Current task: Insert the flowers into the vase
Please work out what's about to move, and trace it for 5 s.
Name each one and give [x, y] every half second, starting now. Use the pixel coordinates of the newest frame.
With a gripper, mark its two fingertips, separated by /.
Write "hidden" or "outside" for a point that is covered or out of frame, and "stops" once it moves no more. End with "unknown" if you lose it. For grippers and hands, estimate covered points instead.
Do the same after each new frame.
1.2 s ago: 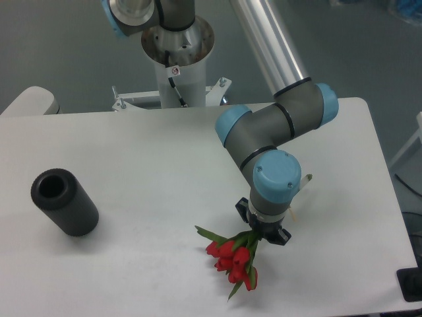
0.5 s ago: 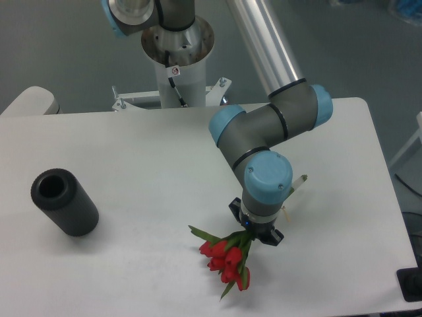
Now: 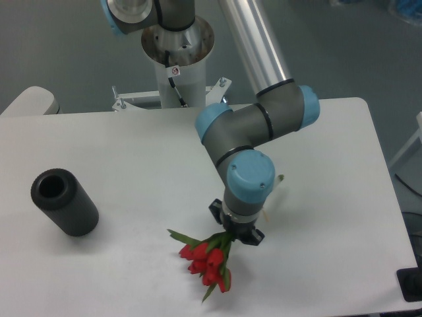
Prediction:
red tulip bouquet: [216, 248] [171, 250] [111, 246] [46, 228] [20, 193] [11, 177] [6, 166] [10, 170] [17, 178] [32, 186] [44, 189]
gripper: [235, 236]/[232, 234] [194, 236]/[193, 234] [130, 233]/[130, 232] [67, 217]/[67, 217] [20, 195]/[20, 195] outside outside [3, 181]/[3, 180] [17, 190]/[17, 187] [33, 198]/[30, 187] [67, 212]/[54, 174]

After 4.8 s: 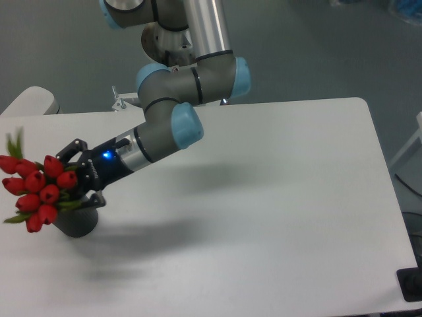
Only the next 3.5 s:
gripper: [51, 208]/[43, 180] [83, 213]/[68, 174] [132, 219]/[110, 183] [184, 226]/[157, 194] [225, 238]/[195, 210] [272, 243]/[241, 217] [293, 245]/[264, 217] [298, 244]/[272, 214]

